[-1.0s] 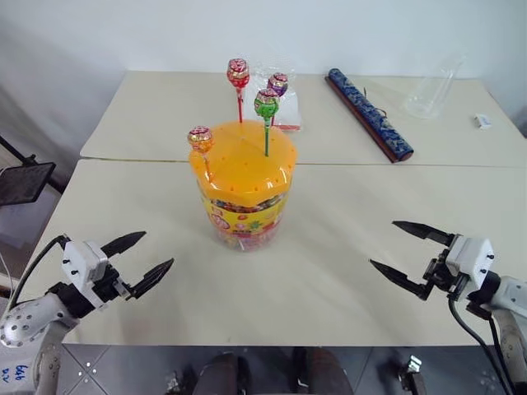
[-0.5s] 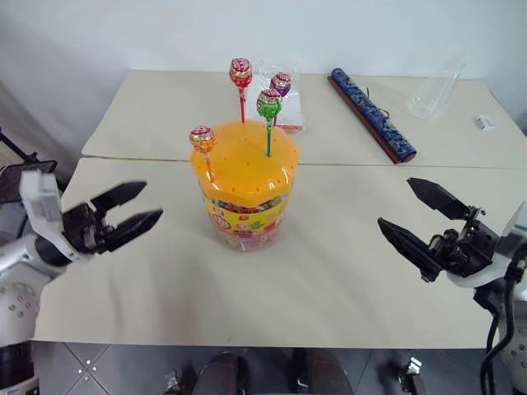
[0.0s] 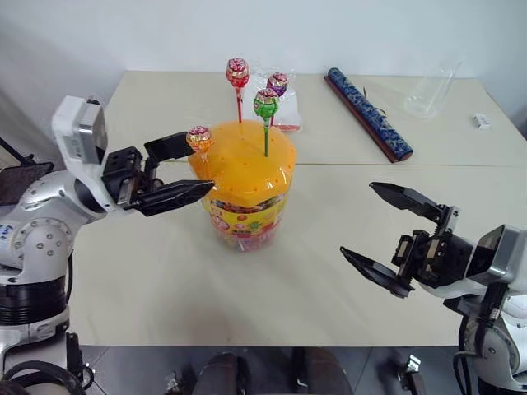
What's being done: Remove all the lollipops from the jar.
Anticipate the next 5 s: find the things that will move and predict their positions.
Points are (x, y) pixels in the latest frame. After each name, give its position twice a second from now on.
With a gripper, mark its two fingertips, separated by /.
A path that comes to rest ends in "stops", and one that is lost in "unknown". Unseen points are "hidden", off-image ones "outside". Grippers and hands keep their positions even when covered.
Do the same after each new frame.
orange lollipop: (203, 151) (205, 139) (183, 191) (162, 242) (157, 255) (157, 238) (152, 240) (150, 241) (148, 242) (154, 242) (155, 242)
red lollipop: (240, 85) (240, 85) (244, 84) (249, 83) (249, 83) (245, 83) (161, 41) (146, 140) (132, 239) (138, 232) (139, 230)
green lollipop: (267, 117) (271, 116) (275, 116) (279, 115) (279, 115) (274, 114) (268, 118) (268, 117) (267, 116) (282, 101) (302, 83)
left gripper: (196, 138)/(215, 183) (211, 142)/(217, 146) (172, 174)/(179, 180) (133, 206)/(142, 214) (147, 155)/(154, 166) (245, 97)/(248, 105) (169, 57)/(172, 62) (139, 147)/(149, 155) (109, 238)/(127, 248) (119, 197)/(133, 216) (142, 172)/(150, 198)
right gripper: (369, 184)/(340, 247) (374, 169)/(338, 228) (366, 188)/(344, 246) (359, 206)/(349, 264) (395, 179)/(374, 232) (446, 138)/(404, 184) (395, 148)/(359, 205) (361, 179)/(343, 236) (327, 209)/(328, 267) (315, 142)/(309, 180) (295, 108)/(291, 122)

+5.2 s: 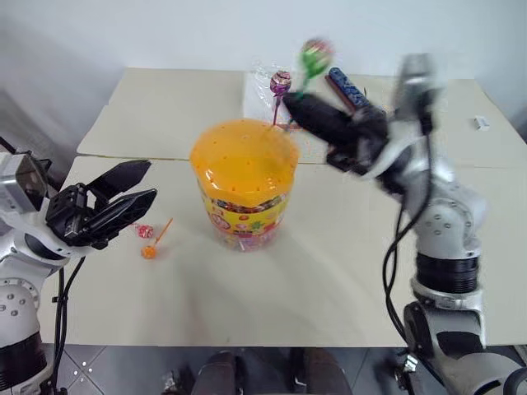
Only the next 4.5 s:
orange lollipop: (156, 242) (151, 244) (145, 246) (144, 246) (144, 246) (144, 246) (144, 246) (144, 246) (143, 247) (140, 249)
red lollipop: (139, 229) (135, 231) (130, 233) (132, 232) (130, 233) (129, 233) stops
green lollipop: (310, 76) (384, 141) (416, 244) hidden hidden hidden hidden hidden (422, 265) (422, 265)
purple lollipop: (279, 94) (271, 94) (257, 94) (263, 93) (261, 91) (259, 90) (279, 70) (351, 112) (408, 225) (407, 235)
left gripper: (152, 162)/(157, 191) (157, 168)/(164, 198) (153, 170)/(161, 200) (137, 159)/(148, 182) (136, 157)/(147, 180) (136, 155)/(147, 178) (137, 153)/(148, 176) (154, 178)/(161, 206) (181, 219)/(183, 254) (183, 223)/(189, 254)
right gripper: (287, 95)/(283, 99) (352, 112)/(345, 126) (378, 161)/(369, 185) (332, 110)/(323, 132) (292, 105)/(286, 117) (265, 95)/(257, 106) (276, 64)/(265, 77) (342, 106)/(337, 112) (406, 210)/(399, 225) (387, 177)/(372, 221)

